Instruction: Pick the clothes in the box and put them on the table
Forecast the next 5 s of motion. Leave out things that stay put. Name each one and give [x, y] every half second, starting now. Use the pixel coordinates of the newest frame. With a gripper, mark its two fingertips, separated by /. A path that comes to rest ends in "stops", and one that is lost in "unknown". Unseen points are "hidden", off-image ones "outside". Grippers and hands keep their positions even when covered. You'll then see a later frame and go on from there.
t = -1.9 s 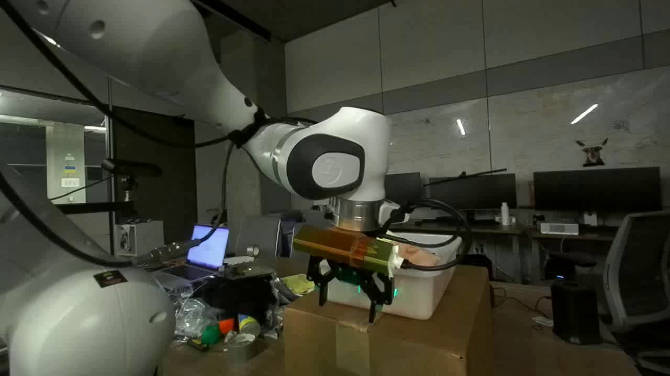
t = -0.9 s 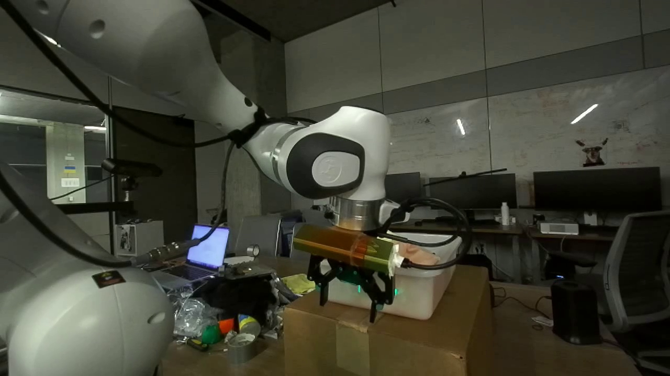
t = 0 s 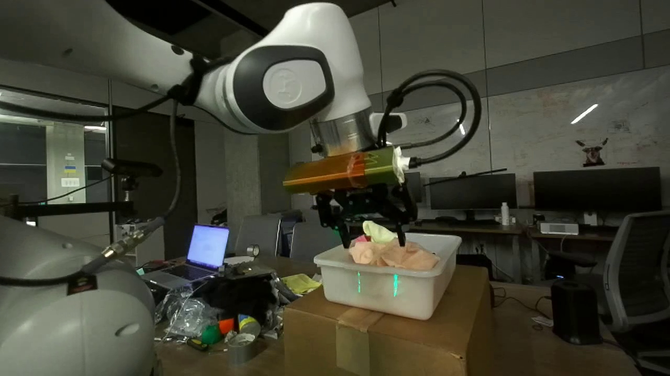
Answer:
gripper: [403, 244]/[352, 247] [372, 205]/[328, 215] [361, 191]/[323, 200] [378, 189]/[343, 198] [397, 205]/[362, 213] [410, 231]/[374, 239] [412, 248]/[375, 253] [414, 259]/[377, 263] [413, 265]/[384, 268] [404, 264]/[396, 265] [400, 252]/[397, 252]

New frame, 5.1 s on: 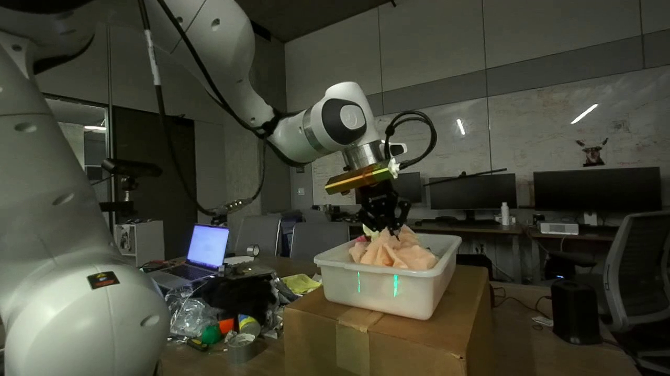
peach shirt: [393, 254] [381, 238] [370, 222] [359, 206] [338, 190] [307, 200] [280, 238] [268, 297] [256, 356] [254, 363] [254, 363]
gripper: [398, 246]/[395, 246] [387, 212]/[384, 213] [367, 179]/[364, 180] [349, 138]/[347, 139] [321, 117]/[319, 118] [284, 133]/[282, 134] [268, 170]/[266, 171] [279, 188]/[267, 194] [311, 179]/[284, 193] [350, 184]/[321, 199] [376, 216]/[344, 228]

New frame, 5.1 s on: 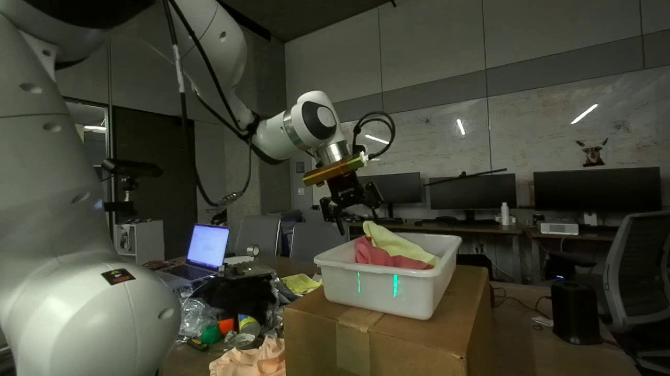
pink cloth: [385, 260] [385, 260] [385, 260] [385, 260] [385, 260] [385, 260] [387, 261] [390, 262] [392, 263] [393, 260] [392, 240]
gripper: [378, 223]/[346, 234] [380, 237]/[347, 243] [388, 244]/[354, 247] [387, 251]/[353, 251] [388, 260]/[355, 259] [394, 263]/[360, 263] [405, 267]/[371, 269] [408, 275]/[379, 276] [399, 279]/[390, 279] [398, 267]/[396, 267] [394, 223]/[392, 223]

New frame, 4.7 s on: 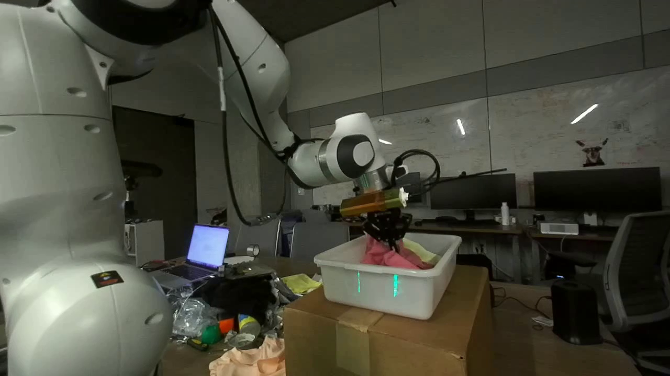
pink cloth: [394, 258] [391, 232] [384, 204] [361, 174] [338, 196] [310, 215] [290, 272] [269, 329] [263, 348] stops
gripper: [398, 253]/[396, 254] [391, 210]/[389, 211] [375, 159]/[374, 160] [356, 127]/[354, 128] [331, 151]/[330, 152] [299, 172]/[298, 173] [286, 186]/[285, 186] [296, 192]/[284, 199] [326, 193]/[301, 210] [366, 188]/[340, 207] [389, 199]/[362, 216]

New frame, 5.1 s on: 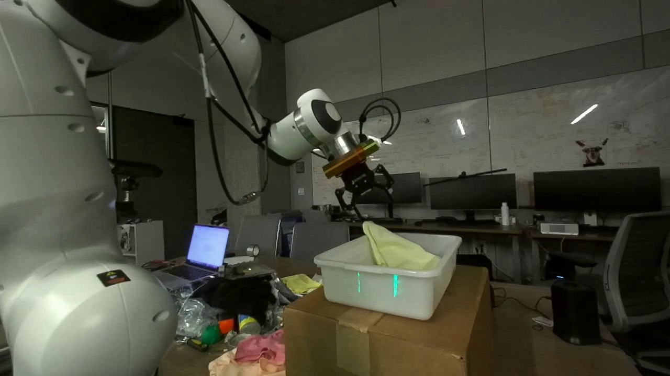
gripper: [392, 202]/[364, 218] [407, 224]/[376, 235] [414, 241]/[382, 247] [420, 254]/[386, 257] [422, 265]/[388, 266] [423, 273]/[389, 272] [424, 282]/[390, 281] [423, 284]/[395, 284] [418, 284]/[409, 285] [417, 273]/[416, 273] [402, 231]/[401, 231]

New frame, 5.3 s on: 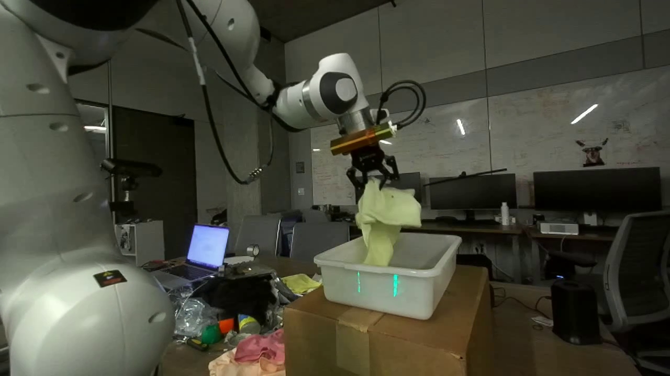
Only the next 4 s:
light yellow cloth: [385, 217] [353, 209] [322, 202] [293, 227] [274, 312] [265, 344] stops
gripper: [383, 197]/[382, 197] [350, 153]/[350, 153] [322, 150]/[321, 151] [297, 174]/[296, 174] [308, 182]/[294, 190] [329, 186]/[301, 200] [349, 202]/[314, 215] [338, 209]/[299, 213] [338, 205]/[298, 205]

